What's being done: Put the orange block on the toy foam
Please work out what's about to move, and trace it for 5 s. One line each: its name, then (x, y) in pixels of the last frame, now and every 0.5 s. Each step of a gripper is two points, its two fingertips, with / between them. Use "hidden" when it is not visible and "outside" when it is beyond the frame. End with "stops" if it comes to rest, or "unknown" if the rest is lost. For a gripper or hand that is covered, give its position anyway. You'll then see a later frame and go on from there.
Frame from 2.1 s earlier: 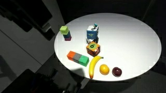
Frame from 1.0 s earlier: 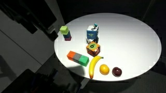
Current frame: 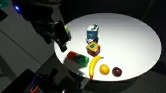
gripper: (64, 51)/(51, 44) (67, 58)/(54, 50) (73, 55)/(61, 48) (72, 55)/(61, 48) (72, 55)/(61, 49) (73, 55)/(61, 49) (73, 54)/(62, 49) (74, 51)/(63, 47) (75, 51)/(65, 48) (75, 53)/(65, 50) (74, 52)/(64, 50)

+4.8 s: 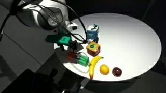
gripper: (74, 53)/(64, 51) (74, 51)/(63, 50) (74, 50)/(63, 51) (75, 50)/(64, 51) (75, 50)/(64, 51) (74, 50)/(63, 52) (74, 49)/(63, 52) (75, 50)/(64, 53) (75, 50)/(65, 54) (75, 50)/(65, 55) (75, 51)/(65, 55)

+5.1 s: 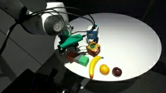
orange block: (71, 56) (71, 56) (72, 56) (73, 56) (74, 54) (74, 52) (75, 48) (77, 45) (79, 41) (79, 37) (79, 33)
gripper: (75, 51)/(65, 55) (76, 51)/(66, 56) (77, 52)/(67, 56) (75, 53)/(69, 56) (75, 52)/(70, 54) (76, 49)/(70, 51) (77, 46)/(71, 47) (79, 42)/(74, 42) (82, 39)/(77, 38) (82, 35)/(76, 35) (81, 31)/(76, 30)

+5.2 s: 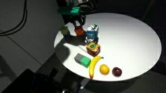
orange block: (79, 31) (79, 28) (79, 26) (79, 25) (79, 24) (80, 23) (81, 21) (82, 20) (85, 21) (87, 21) (89, 21)
gripper: (81, 29)/(76, 28) (81, 24)/(76, 22) (82, 23)/(76, 22) (82, 23)/(76, 22) (82, 23)/(76, 22) (82, 22)/(77, 20) (83, 18)/(78, 17) (85, 18)/(80, 16) (88, 20)/(83, 18) (90, 20)/(85, 18) (92, 20)/(87, 18)

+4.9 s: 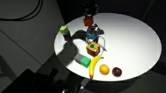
orange block: (88, 21) (89, 22) (90, 23) (90, 24) (90, 25) stops
gripper: (91, 20)/(86, 18) (93, 21)/(88, 19) (93, 22)/(88, 20) (93, 23)/(88, 20) (93, 24)/(88, 21) (93, 24)/(88, 22) (95, 24)/(86, 20) (95, 23)/(86, 20) (94, 20)/(85, 16) (91, 14)/(81, 10) (88, 8)/(77, 6)

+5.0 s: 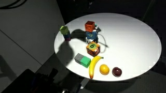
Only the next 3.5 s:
gripper: (88, 8)/(77, 6) (86, 5)/(74, 3) (89, 1)/(76, 1) outside outside outside outside outside

